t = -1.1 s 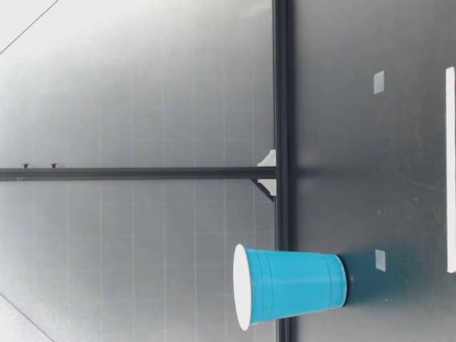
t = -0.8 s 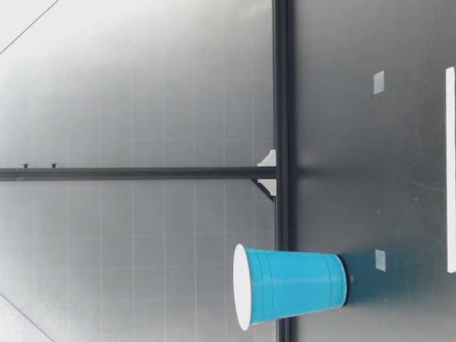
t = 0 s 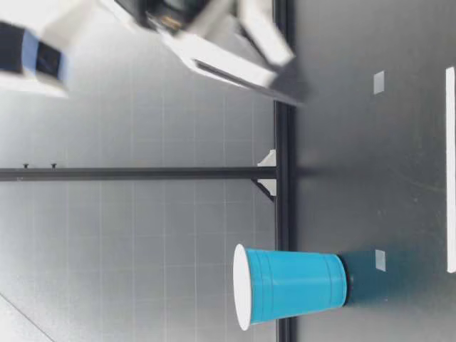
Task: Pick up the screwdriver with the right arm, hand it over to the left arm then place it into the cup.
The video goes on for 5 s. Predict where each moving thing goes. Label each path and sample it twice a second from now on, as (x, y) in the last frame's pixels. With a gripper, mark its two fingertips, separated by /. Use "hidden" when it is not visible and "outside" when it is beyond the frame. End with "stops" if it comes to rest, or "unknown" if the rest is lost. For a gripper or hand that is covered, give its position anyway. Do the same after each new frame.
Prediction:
yellow-handled screwdriver: hidden hidden hidden hidden hidden (416, 169) (235, 206) (114, 250) (105, 264) (101, 270) (103, 274)
right gripper: (306, 102)/(298, 104) (455, 93)/(455, 101) (455, 96)/(455, 105) (455, 98)/(455, 104) (455, 106)/(455, 108) (418, 139)/(417, 139) (242, 214)/(238, 207) (120, 257)/(127, 249) (111, 273)/(118, 265) (107, 280)/(114, 271) (107, 279)/(121, 264)
left gripper: outside outside outside outside outside outside outside (48, 306)/(69, 287) (41, 284)/(62, 269) (44, 271)/(58, 263) (55, 269)/(63, 266)

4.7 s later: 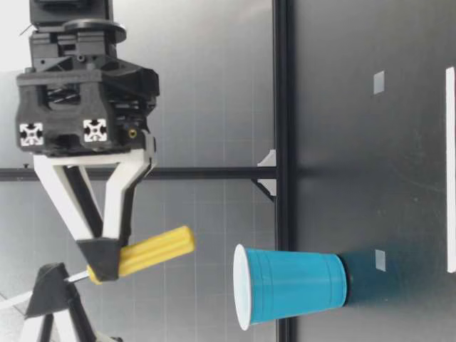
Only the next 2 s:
yellow-handled screwdriver: (100, 270) (105, 276) (163, 281) (220, 285) (266, 288)
right gripper: (107, 280)/(113, 271) (107, 278)/(127, 259) (84, 241)/(106, 229) (61, 205)/(86, 198) (43, 176)/(70, 173)
left gripper: (48, 267)/(57, 264) (59, 270)/(66, 267) (107, 271)/(113, 269) (155, 272)/(160, 270) (194, 273)/(197, 271)

